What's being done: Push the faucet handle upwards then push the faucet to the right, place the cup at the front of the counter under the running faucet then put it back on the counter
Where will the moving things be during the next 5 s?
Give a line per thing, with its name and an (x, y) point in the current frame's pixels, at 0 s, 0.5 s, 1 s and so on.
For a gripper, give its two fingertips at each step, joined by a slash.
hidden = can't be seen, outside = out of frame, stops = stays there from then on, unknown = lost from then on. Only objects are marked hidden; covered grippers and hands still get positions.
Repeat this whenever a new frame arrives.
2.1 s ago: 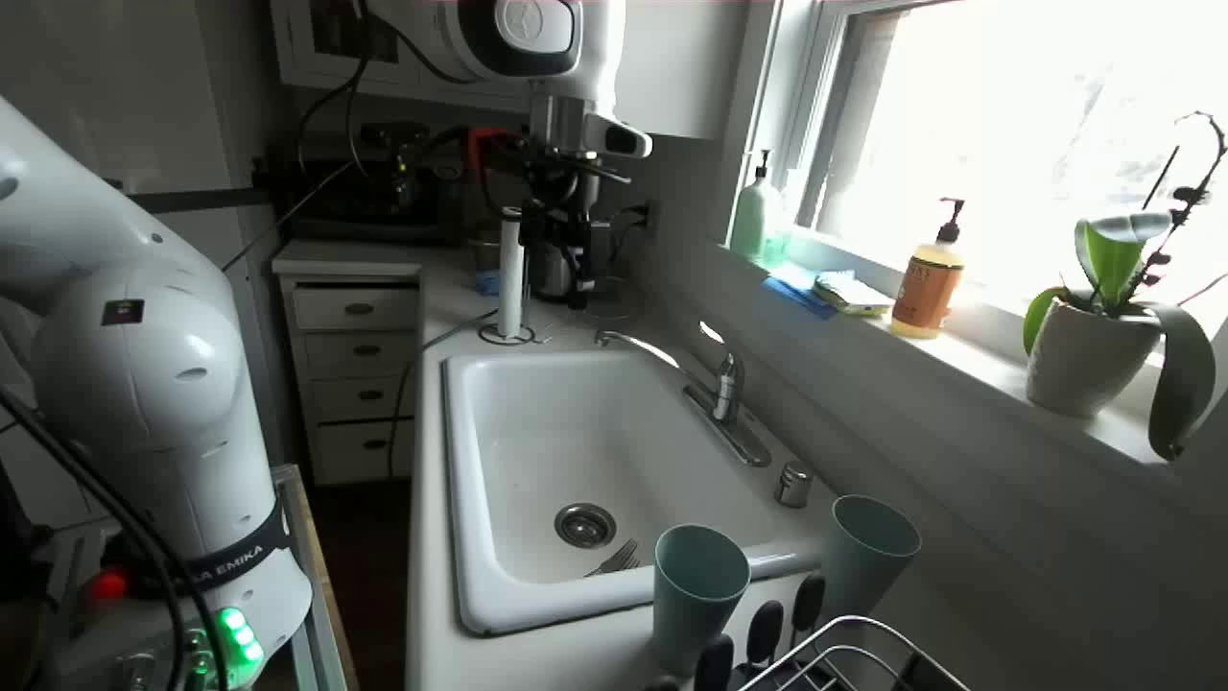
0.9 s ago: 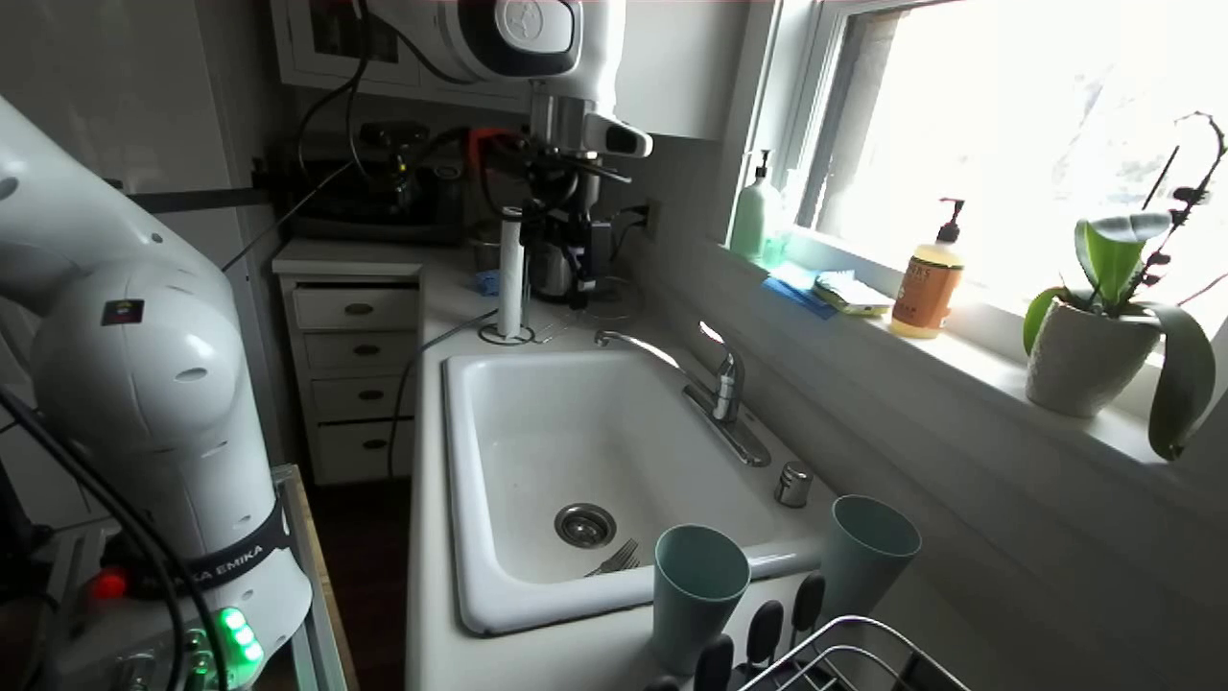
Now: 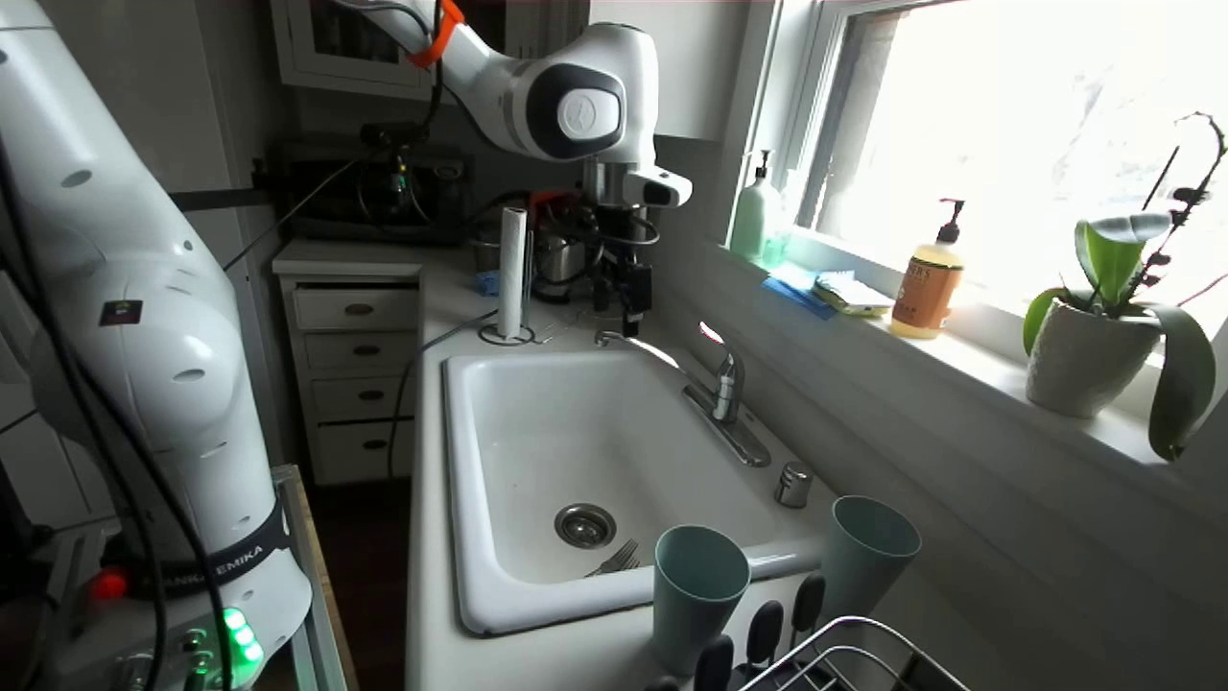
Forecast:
gripper: (630, 334)/(603, 310) (666, 336)/(638, 314) (676, 339)/(647, 317) (681, 351)/(658, 331) (681, 336)/(672, 329) (691, 328)/(691, 328) (701, 331)/(701, 331) (704, 332)/(704, 331) (710, 324)/(710, 324) (685, 337)/(679, 332) (672, 344)/(653, 326)

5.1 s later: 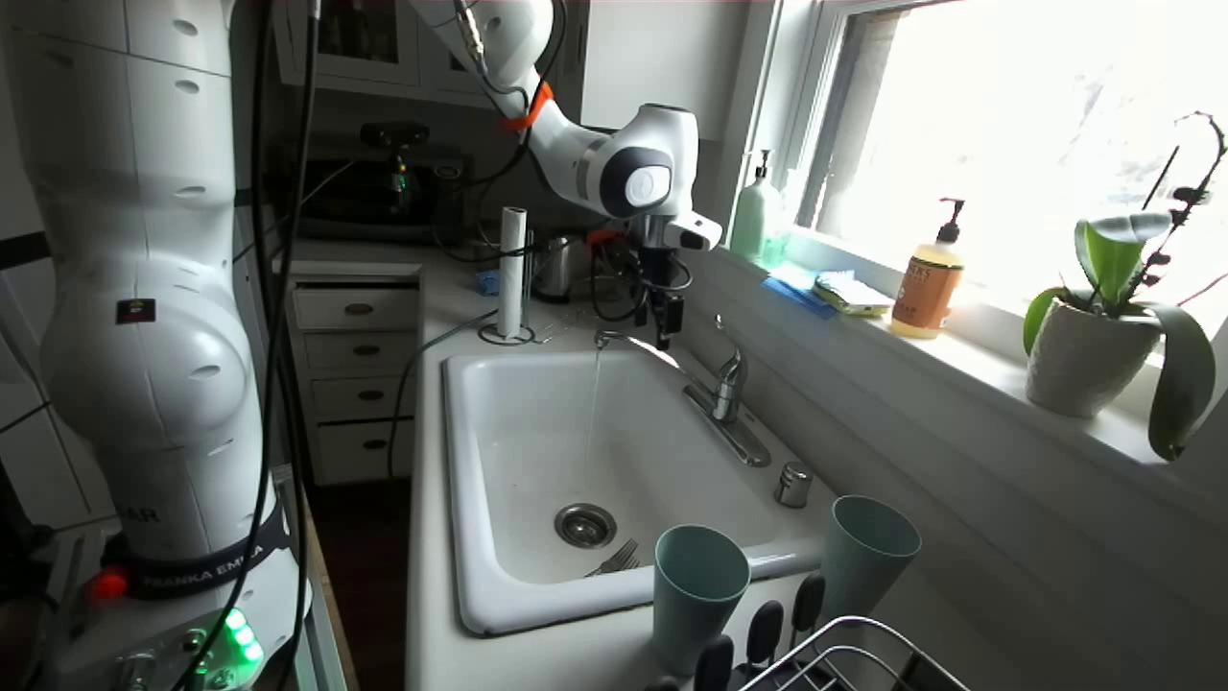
chrome faucet spout: (654, 355) (654, 355) (654, 355) (654, 355) (654, 355) (654, 355) (654, 356) (654, 360) (655, 366) (659, 373) (664, 379)
gripper: (661, 348)/(641, 326) (629, 355)/(610, 329) (627, 357)/(607, 331) (626, 360)/(606, 333) (632, 360)/(612, 333) (623, 367)/(607, 337) (635, 368)/(615, 340) (648, 371)/(623, 346) (659, 380)/(629, 357) (668, 387)/(635, 366) (680, 395)/(643, 375)

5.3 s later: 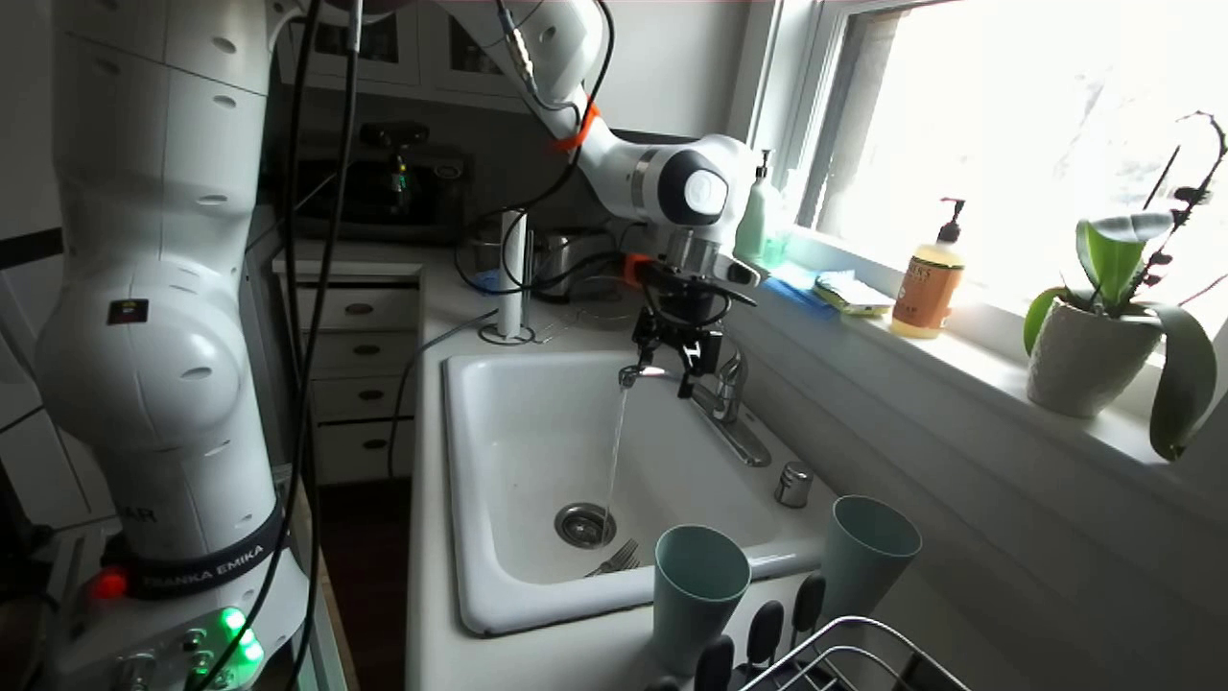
gripper: (683, 397)/(645, 377) (686, 398)/(647, 379) (697, 373)/(661, 349) (736, 335)/(700, 308) (795, 369)/(767, 333) (757, 431)/(761, 394) (741, 452)/(750, 415) (731, 500)/(745, 461) (714, 535)/(731, 495) (698, 556)/(711, 527) (704, 559)/(714, 537)

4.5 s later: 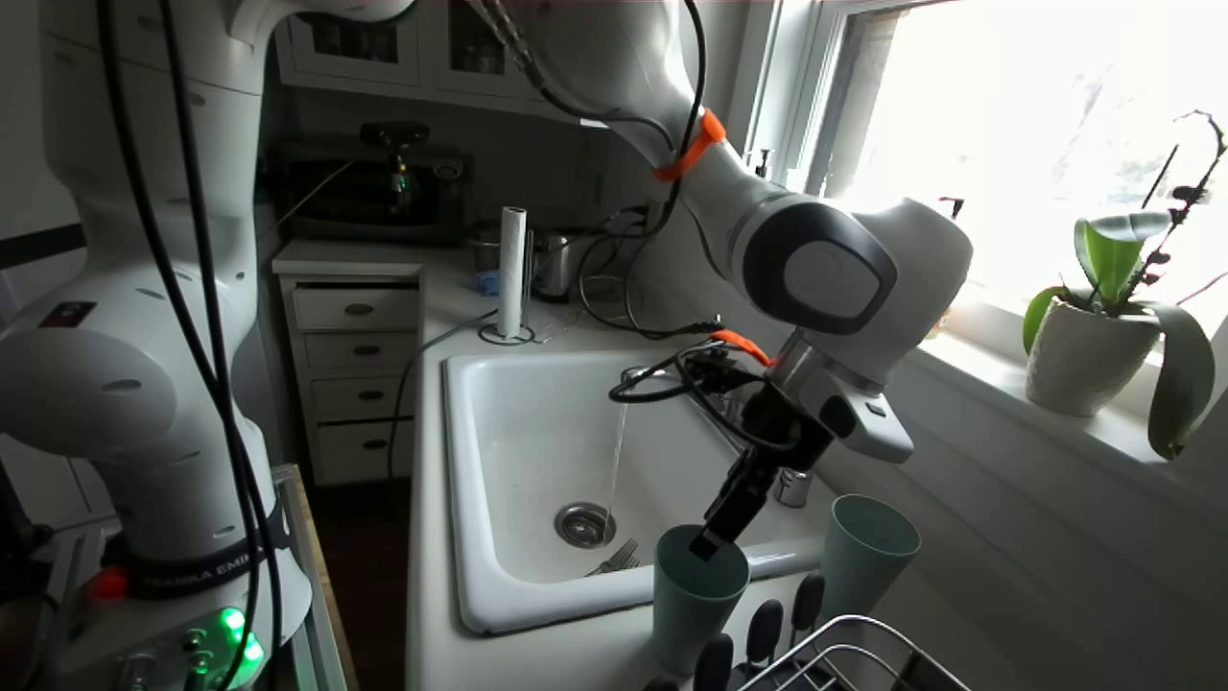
teal plastic cup: (695, 595) (695, 595) (695, 595) (695, 595) (697, 596) (696, 572) (677, 503) (661, 479) (650, 477) (645, 476) (639, 465)
gripper: (699, 555)/(712, 525) (703, 558)/(712, 538) (713, 572)/(728, 533) (714, 572)/(723, 551) (715, 564)/(716, 562) (718, 542)/(718, 540) (691, 464)/(692, 463) (682, 450)/(684, 449) (672, 456)/(674, 455) (670, 457)/(672, 457) (659, 447)/(661, 447)

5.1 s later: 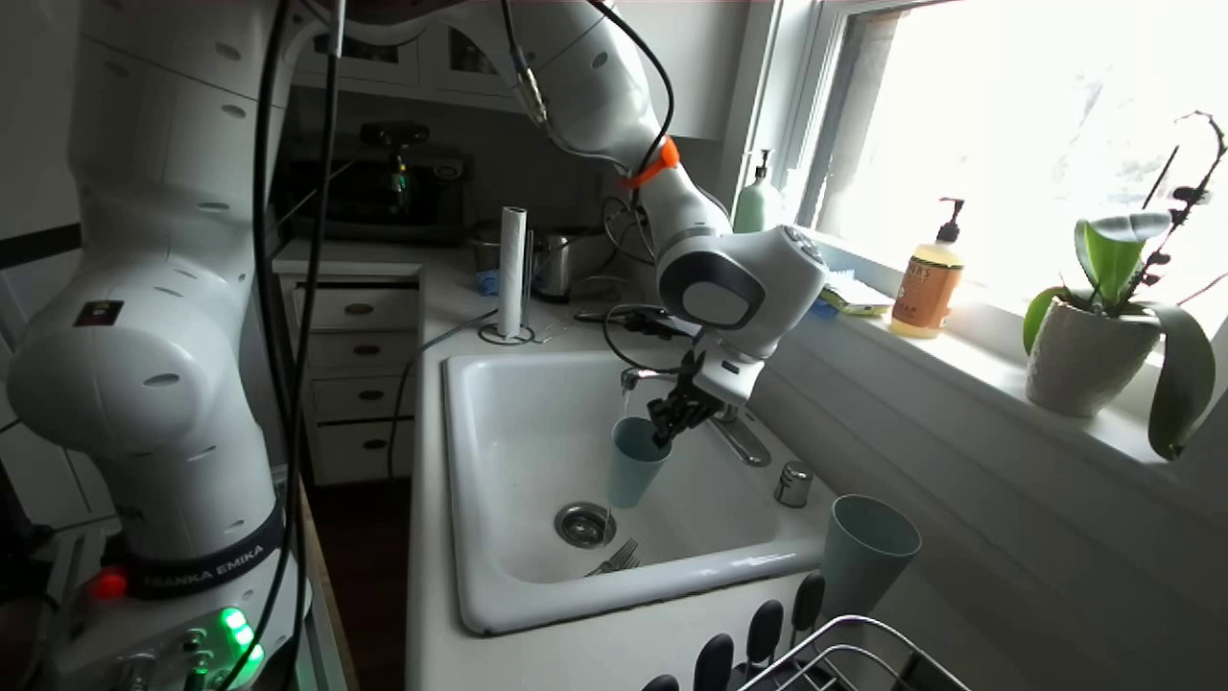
teal plastic cup: (637, 461) (633, 455) (627, 451) (627, 452) (626, 453) (629, 459) (633, 466) (643, 477) (685, 478) (708, 486) (720, 498)
gripper: (657, 444)/(659, 444) (655, 440)/(657, 440) (649, 439)/(651, 438) (648, 440)/(650, 440) (647, 440)/(650, 440) (648, 440)/(650, 440) (654, 448)/(656, 448) (660, 457)/(661, 457) (695, 446)/(696, 445) (731, 446)/(732, 445) (729, 455)/(729, 453)

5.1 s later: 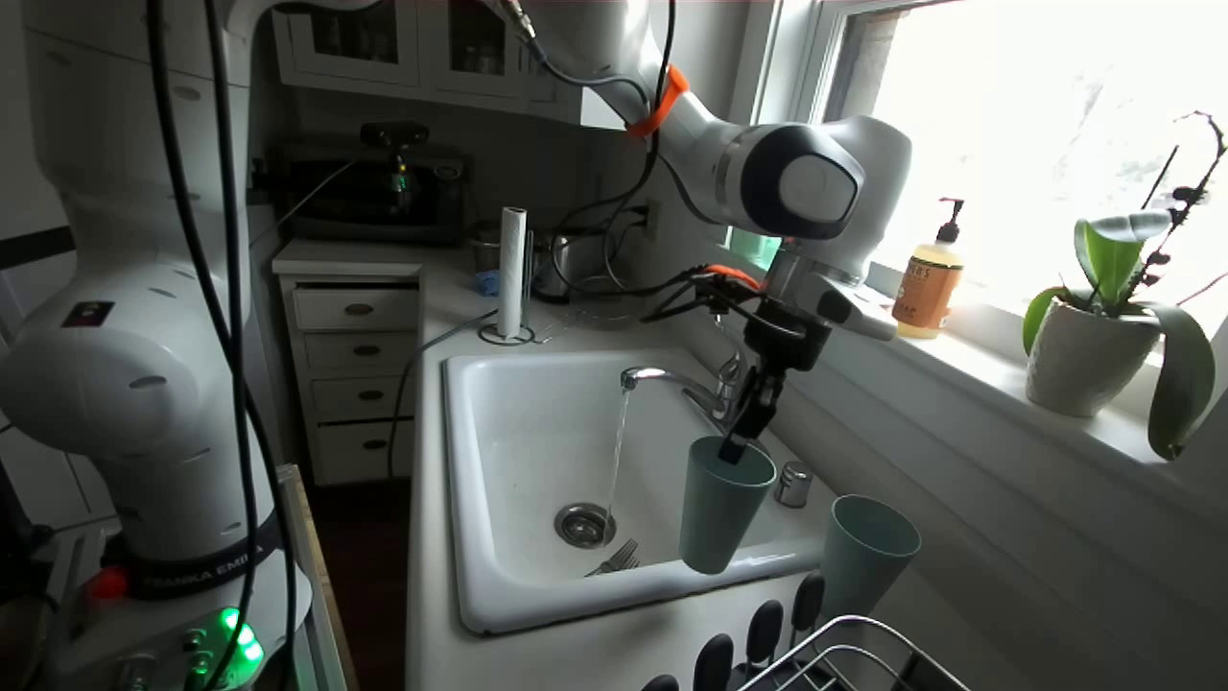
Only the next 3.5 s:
teal plastic cup: (723, 501) (734, 538) (725, 568) stops
gripper: (728, 461)/(728, 460) (733, 490)/(732, 489) (723, 520)/(722, 518) (730, 534)/(730, 533) (724, 534)/(724, 533) (727, 541)/(726, 525) (732, 513)/(726, 478) (754, 414)/(742, 383)

